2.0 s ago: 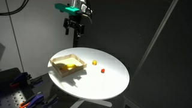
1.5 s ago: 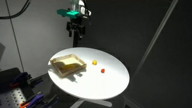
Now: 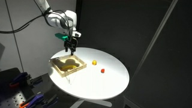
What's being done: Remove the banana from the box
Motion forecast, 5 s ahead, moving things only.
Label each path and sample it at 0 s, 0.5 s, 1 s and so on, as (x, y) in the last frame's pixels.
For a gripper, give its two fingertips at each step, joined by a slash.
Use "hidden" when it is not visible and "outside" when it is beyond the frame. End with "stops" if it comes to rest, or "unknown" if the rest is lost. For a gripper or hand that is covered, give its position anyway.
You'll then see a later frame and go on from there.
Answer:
gripper: (72, 55)/(67, 52) (70, 59)/(66, 56) (70, 60)/(66, 56) (71, 61)/(66, 58) (70, 63)/(67, 60) (71, 64)/(68, 61) (71, 65)/(68, 61) (70, 65)/(68, 62) (71, 66)/(68, 63) (71, 67)/(68, 64) (70, 68)/(68, 65)

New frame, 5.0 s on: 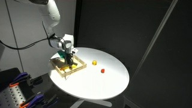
yellow banana: (68, 67) (69, 66) (69, 63) (70, 62) (74, 62) (77, 64) (78, 67) (78, 70) (78, 74) (78, 77) (78, 80)
gripper: (70, 68)/(68, 65) (70, 67)/(69, 65) (70, 64)/(68, 63) (72, 62)/(70, 61) (75, 62)/(72, 61) (78, 64)/(76, 62) (80, 68)/(78, 66) (80, 71)/(78, 69) (80, 75)/(78, 72) (80, 78)/(79, 75) (79, 80)/(78, 78)

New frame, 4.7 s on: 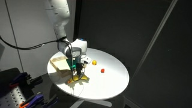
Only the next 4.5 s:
gripper: (80, 79)/(78, 77) (80, 81)/(78, 77) (80, 80)/(77, 74) (80, 75)/(76, 70) (79, 70)/(75, 65) (76, 64)/(71, 60) (71, 59)/(66, 55) (68, 56)/(63, 52) (67, 54)/(61, 50) (66, 53)/(61, 49)

